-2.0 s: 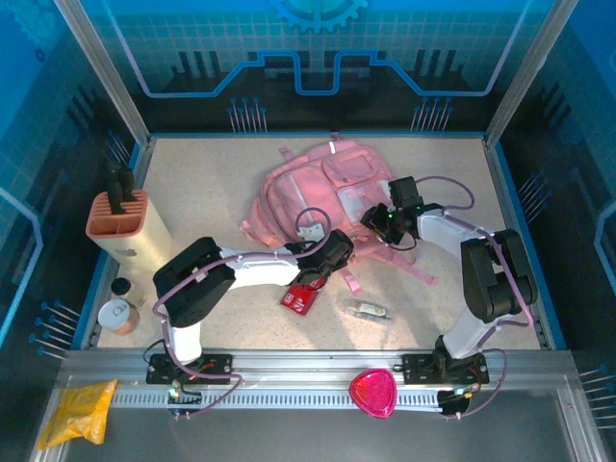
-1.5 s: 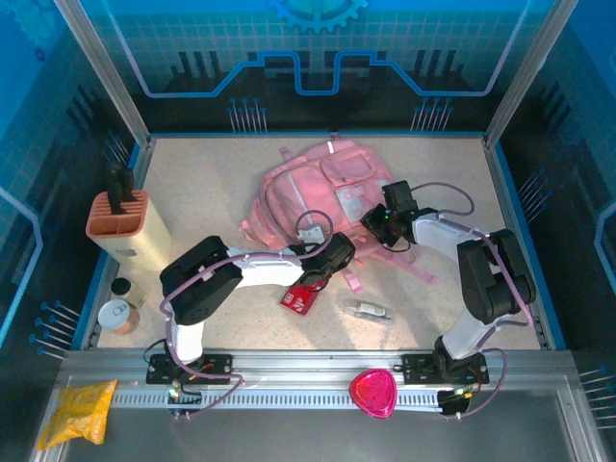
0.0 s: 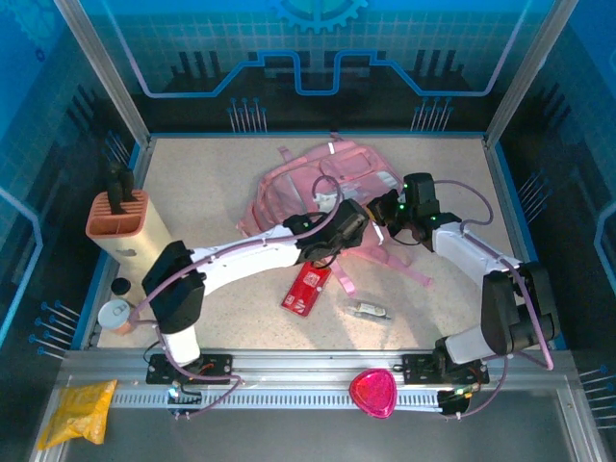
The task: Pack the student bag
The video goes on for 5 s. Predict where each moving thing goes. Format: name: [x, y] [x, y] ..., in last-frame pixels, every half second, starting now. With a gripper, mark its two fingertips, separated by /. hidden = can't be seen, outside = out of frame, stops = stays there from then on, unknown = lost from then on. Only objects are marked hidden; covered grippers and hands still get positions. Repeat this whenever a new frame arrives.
pink backpack: [324, 199] [323, 198] [323, 199] [323, 199] [322, 199] [320, 198] [319, 197] [312, 197] [312, 197] [319, 195] [329, 189]
robot's left gripper: [337, 232]/[352, 229] [348, 233]/[356, 232] [337, 221]/[350, 218] [329, 223]/[340, 221] [334, 222]/[343, 222] [340, 218]/[341, 218] [324, 226]/[325, 226] [315, 225]/[316, 225] [318, 226]/[318, 226] [317, 224]/[317, 224] [312, 228]/[312, 228]
robot's right gripper: [367, 208]/[367, 208] [367, 205]/[367, 205] [365, 206]/[365, 206] [364, 207]/[364, 207] [365, 206]/[365, 206] [365, 206]/[365, 206] [376, 193]/[376, 193] [356, 206]/[360, 212] [345, 214]/[351, 226] [362, 203]/[362, 203] [372, 183]/[376, 190]

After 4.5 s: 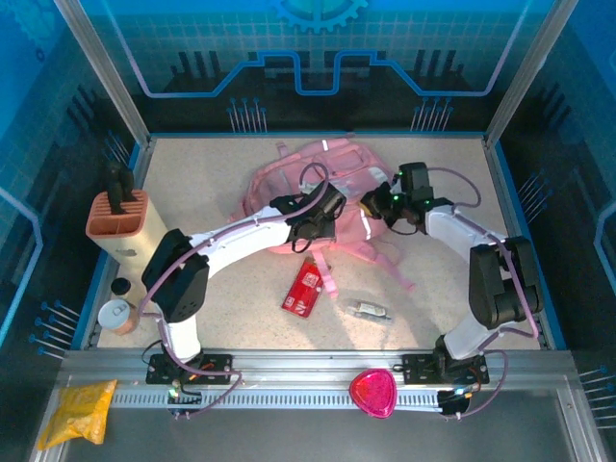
pink backpack: [319, 195] [329, 189] [327, 191] [330, 191] [331, 191] [330, 192] [325, 194] [322, 195] [325, 197] stops
robot's left gripper: [317, 224]/[318, 224] [312, 228]/[312, 228] [320, 229]/[321, 229] [322, 228]/[322, 228] [323, 228]/[323, 228] [302, 223]/[303, 223] [343, 224]/[343, 224] [347, 225]/[347, 225] [332, 231]/[332, 231] [314, 232]/[314, 232] [340, 233]/[341, 233]
robot's right gripper: [361, 204]/[361, 204] [372, 184]/[376, 189] [349, 201]/[363, 216] [331, 215]/[339, 226] [338, 215]/[338, 215] [355, 205]/[355, 205] [362, 183]/[373, 192] [354, 204]/[361, 212] [364, 205]/[364, 205] [367, 178]/[374, 184] [360, 207]/[369, 217]

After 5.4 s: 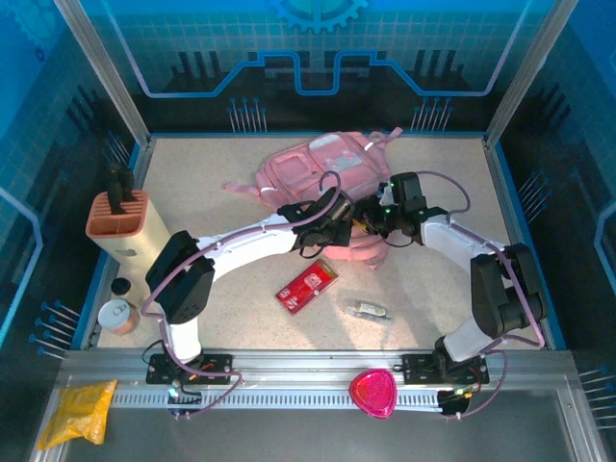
robot's left gripper: [341, 233]/[342, 233] [318, 232]/[318, 232] [295, 209]/[296, 209] [282, 211]/[290, 211] [285, 259]/[303, 259] [280, 292]/[297, 288] [277, 295]/[290, 291] [276, 296]/[287, 292] stops
robot's right gripper: [349, 216]/[353, 220] [367, 212]/[367, 212] [370, 204]/[370, 204] [360, 204]/[366, 209] [343, 253]/[359, 255] [332, 279]/[349, 276] [327, 275]/[346, 274] [319, 275]/[335, 275] [323, 276]/[336, 278] [327, 278]/[343, 280] [330, 281]/[345, 283]

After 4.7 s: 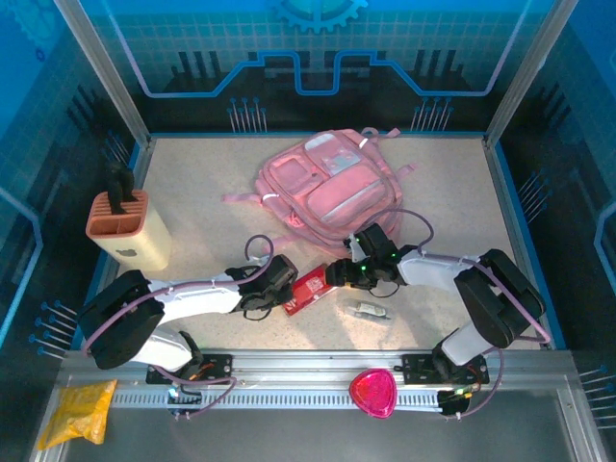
pink backpack: [330, 191] [330, 191] [330, 191] [330, 191] [330, 191] [330, 191] [328, 191] [317, 192] [301, 209] [303, 212] [304, 213]
red flat package: [308, 289] [308, 289] [308, 288] [318, 271] [355, 245] [386, 222] [409, 204] [401, 205] [366, 210] [323, 210] [306, 211]
robot's left gripper: [277, 295]/[284, 292] [277, 295]/[284, 292] [279, 294]/[285, 291] [268, 285]/[280, 282] [277, 240]/[293, 240] [322, 215]/[341, 227] [338, 206]/[352, 219] [319, 202]/[319, 203] [297, 200]/[298, 200] stops
robot's right gripper: [328, 280]/[344, 283] [329, 282]/[340, 284] [333, 279]/[335, 280] [343, 262]/[343, 262] [382, 241]/[382, 241] [420, 215]/[420, 215] [435, 205]/[435, 205] [427, 203]/[427, 203] [391, 209]/[391, 209] [347, 203]/[347, 203] [317, 216]/[323, 221]

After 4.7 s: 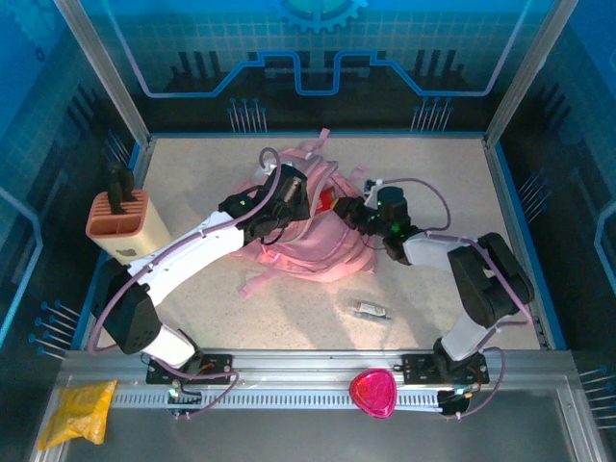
pink backpack: [304, 213] [304, 213] [302, 214] [297, 214] [297, 214] [300, 211] [304, 206] [310, 202] [316, 202] stops
red flat package: [310, 207] [303, 213] [297, 218] hidden hidden hidden hidden hidden hidden hidden hidden
robot's left gripper: [298, 202]/[298, 202] [297, 201]/[297, 201] [301, 211]/[306, 210] [266, 245]/[281, 237] [242, 246]/[255, 234] [253, 236]/[262, 227] [261, 226]/[265, 222] [271, 223]/[272, 222] [286, 227]/[286, 227] [285, 228]/[285, 228] [291, 228]/[291, 228]
robot's right gripper: [332, 205]/[334, 207] [322, 220]/[332, 226] [341, 226]/[365, 228] [331, 258]/[359, 254] [327, 267]/[354, 263] [324, 266]/[351, 262] [325, 260]/[352, 258] [340, 239]/[366, 243] [355, 213]/[382, 220] [318, 251]/[337, 246] [303, 253]/[315, 249]

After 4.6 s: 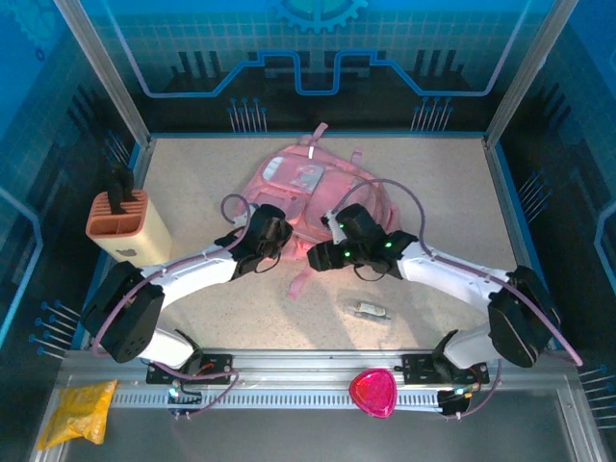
robot's left gripper: [287, 228]/[287, 228] [292, 228]/[292, 228] [296, 230]/[296, 230] [298, 230]/[298, 229] [299, 229]/[299, 229] [292, 226]/[292, 226] [288, 227]/[288, 226] [285, 223]/[285, 222] [275, 207]/[280, 202] [286, 239]/[299, 225] [307, 248]/[315, 237]
robot's right gripper: [312, 257]/[328, 251] [303, 251]/[315, 247] [301, 246]/[312, 243] [310, 241]/[312, 240] [316, 241]/[316, 241] [343, 247]/[343, 247] [345, 255]/[348, 255] [354, 248]/[354, 248] [335, 263]/[335, 263] [328, 269]/[328, 269] [327, 269]/[327, 269]

